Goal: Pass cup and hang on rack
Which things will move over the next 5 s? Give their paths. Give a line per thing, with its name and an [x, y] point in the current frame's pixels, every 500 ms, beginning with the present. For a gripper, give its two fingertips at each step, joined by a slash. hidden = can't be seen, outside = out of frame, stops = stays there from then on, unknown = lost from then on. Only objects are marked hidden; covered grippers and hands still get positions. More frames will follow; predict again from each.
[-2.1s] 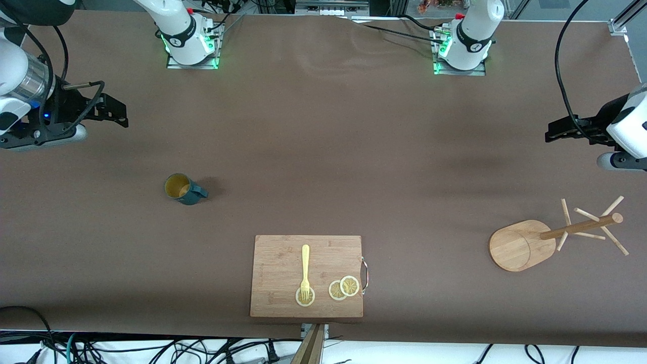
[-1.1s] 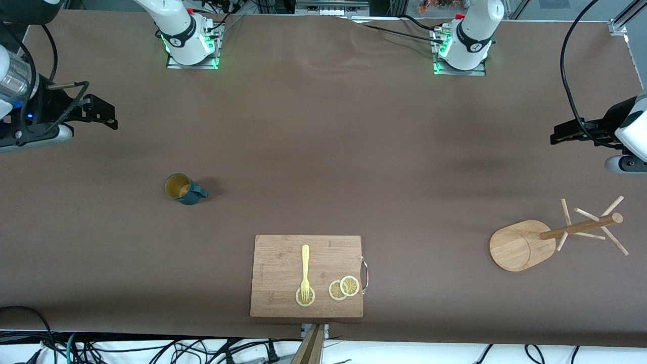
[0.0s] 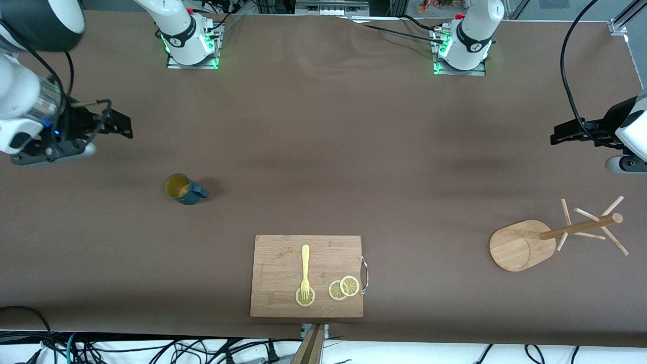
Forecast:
teal mug with yellow interior: [185, 189] [185, 189] [185, 189] [186, 191] [188, 193] [246, 178] [304, 163] [362, 149] [370, 146] [378, 143] [375, 144]
robot's left gripper: [553, 140]/[592, 141] [552, 140]/[592, 141] [551, 141]/[591, 142] [551, 142]/[591, 143] [550, 143]/[590, 145] [550, 143]/[589, 145] [549, 143]/[589, 145] [549, 143]/[589, 145] [549, 144]/[589, 146] [540, 143]/[577, 145] [528, 148]/[562, 157]
robot's right gripper: [93, 143]/[130, 136] [128, 174]/[160, 169] [147, 192]/[175, 188] [160, 197]/[180, 194] [173, 195]/[175, 195] [202, 189]/[204, 189] [282, 169]/[283, 169] [345, 155]/[346, 154] [363, 153]/[364, 152] [365, 146]/[366, 146] [362, 147]/[363, 147]

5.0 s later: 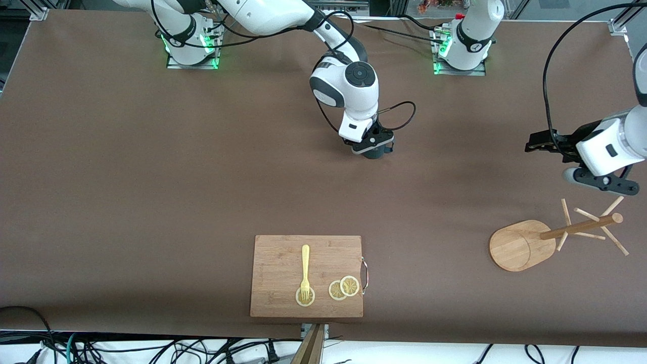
robot's left gripper: [528, 148]/[562, 157] [504, 144]/[528, 165] [480, 143]/[493, 168] [451, 141]/[456, 170] [428, 143]/[425, 171] [411, 138]/[405, 164] [406, 137]/[398, 161] [399, 139]/[392, 163] [397, 141]/[390, 165] [396, 137]/[388, 161] [387, 132]/[380, 156]
robot's right gripper: [362, 147]/[363, 147] [358, 149]/[365, 147] [346, 152]/[371, 143] [299, 157]/[332, 153] [217, 158]/[254, 155] [142, 142]/[180, 140] [100, 131]/[138, 128] [97, 136]/[136, 133] [92, 139]/[133, 135] [89, 139]/[130, 135] [80, 134]/[122, 131]

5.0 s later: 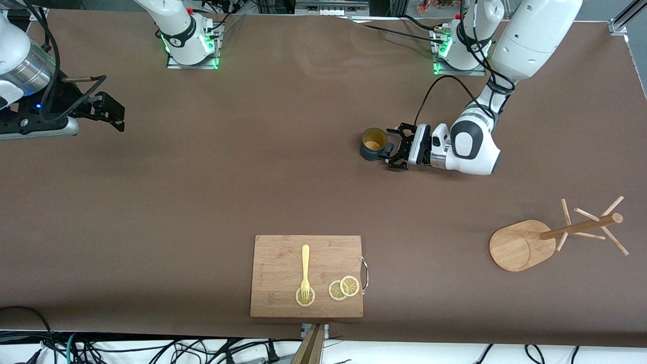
teal mug with yellow interior: [375, 144] [373, 142] [370, 137] [375, 141] [396, 138] [441, 135] [476, 141] [512, 147] [533, 159] [545, 175] [556, 191]
robot's left gripper: [387, 132]/[380, 156] [384, 131]/[377, 154] [381, 138]/[378, 147] [385, 142]/[384, 148] [407, 133]/[406, 139] [450, 124]/[449, 130] [498, 121]/[496, 124] [531, 128]/[529, 130] [546, 142]/[543, 142] [559, 160]/[555, 160] [562, 174]/[558, 174]

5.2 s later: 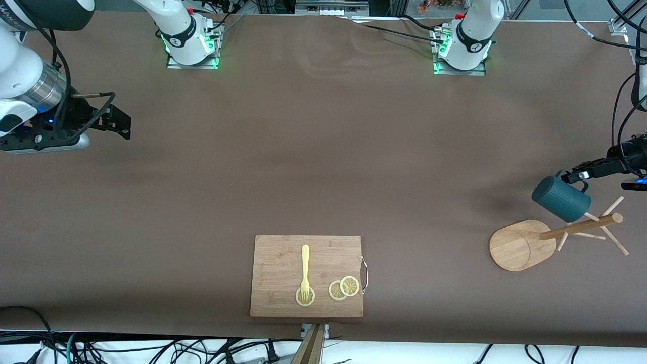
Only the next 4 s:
teal mug with yellow interior: [561, 198] [577, 206] [576, 213] stops
robot's left gripper: [567, 180]/[563, 180] [581, 187]/[576, 187] [588, 192]/[582, 191] [598, 191]/[575, 190] [607, 174]/[587, 177] [608, 142]/[614, 150] [577, 149]/[609, 155] [548, 137]/[589, 141] [534, 124]/[576, 127]

